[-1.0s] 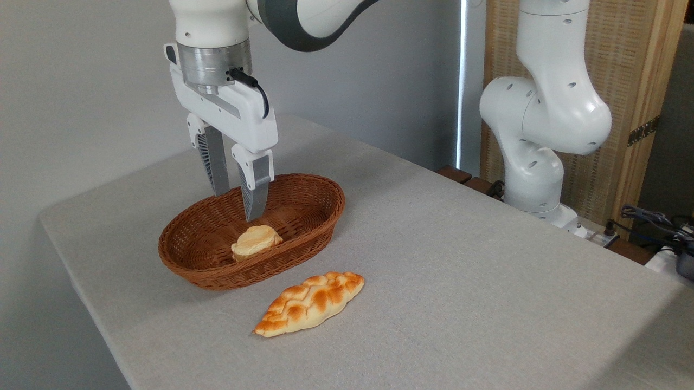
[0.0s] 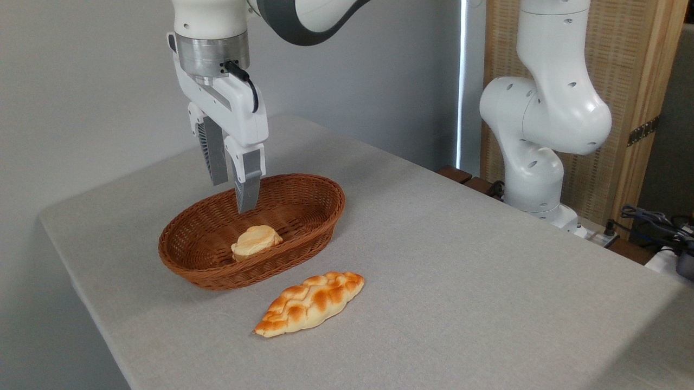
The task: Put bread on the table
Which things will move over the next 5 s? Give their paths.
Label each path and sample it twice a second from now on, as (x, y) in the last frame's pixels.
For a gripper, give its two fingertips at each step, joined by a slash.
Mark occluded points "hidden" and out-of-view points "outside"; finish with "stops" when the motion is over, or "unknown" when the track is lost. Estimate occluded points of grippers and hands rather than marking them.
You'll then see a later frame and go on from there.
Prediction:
robot gripper: (219, 184)/(246, 211) (219, 184)/(247, 211) (226, 184)/(252, 211) (243, 203)/(266, 227) (245, 210)/(266, 235) (247, 217)/(267, 242) (248, 224)/(268, 249) (252, 229)/(269, 252) (255, 234)/(264, 247) (249, 230)/(260, 241) (240, 224)/(256, 235)

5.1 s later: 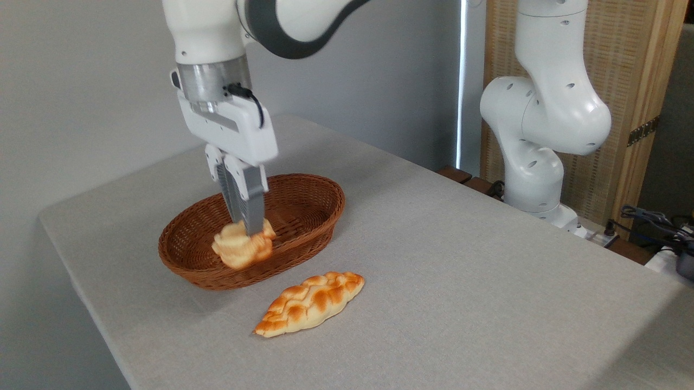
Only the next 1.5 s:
small round knotted bread roll: (243, 244) (268, 288) (294, 333) (319, 377)
robot gripper: (239, 223)/(255, 234) (226, 213)/(247, 230) (214, 202)/(240, 225) (202, 192)/(232, 221)

